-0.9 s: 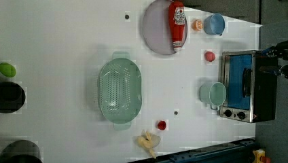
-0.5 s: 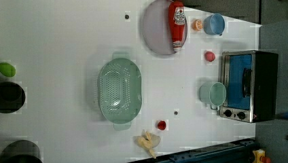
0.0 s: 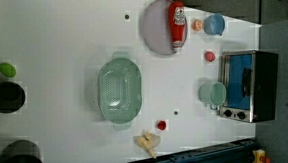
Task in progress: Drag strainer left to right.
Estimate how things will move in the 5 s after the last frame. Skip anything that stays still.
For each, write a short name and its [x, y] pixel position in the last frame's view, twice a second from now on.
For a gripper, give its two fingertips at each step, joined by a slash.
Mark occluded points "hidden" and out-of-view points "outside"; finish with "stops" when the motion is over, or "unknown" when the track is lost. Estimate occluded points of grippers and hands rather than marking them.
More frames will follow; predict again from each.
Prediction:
green oval strainer: [120, 91] [120, 91] [120, 91] [120, 91] [120, 91] [120, 91] [127, 88] [140, 89] [156, 88] [172, 86] [189, 86]
black two-finger gripper: outside [194, 88]/[211, 114] [139, 89]/[149, 114] [117, 85]/[122, 108] [117, 80]/[121, 102] [122, 78]/[125, 99] [130, 73]/[131, 94] [142, 79]/[143, 100] [159, 76]/[159, 96] [175, 74]/[175, 93] [190, 74]/[190, 91]

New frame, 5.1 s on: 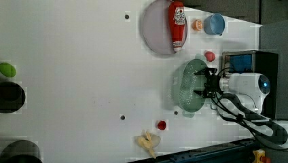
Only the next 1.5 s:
green oval strainer: [193, 86] [198, 89] stops
black two-finger gripper: [194, 74]/[194, 91] [198, 78]/[198, 95] [201, 77]/[205, 96] [230, 75]/[237, 97]

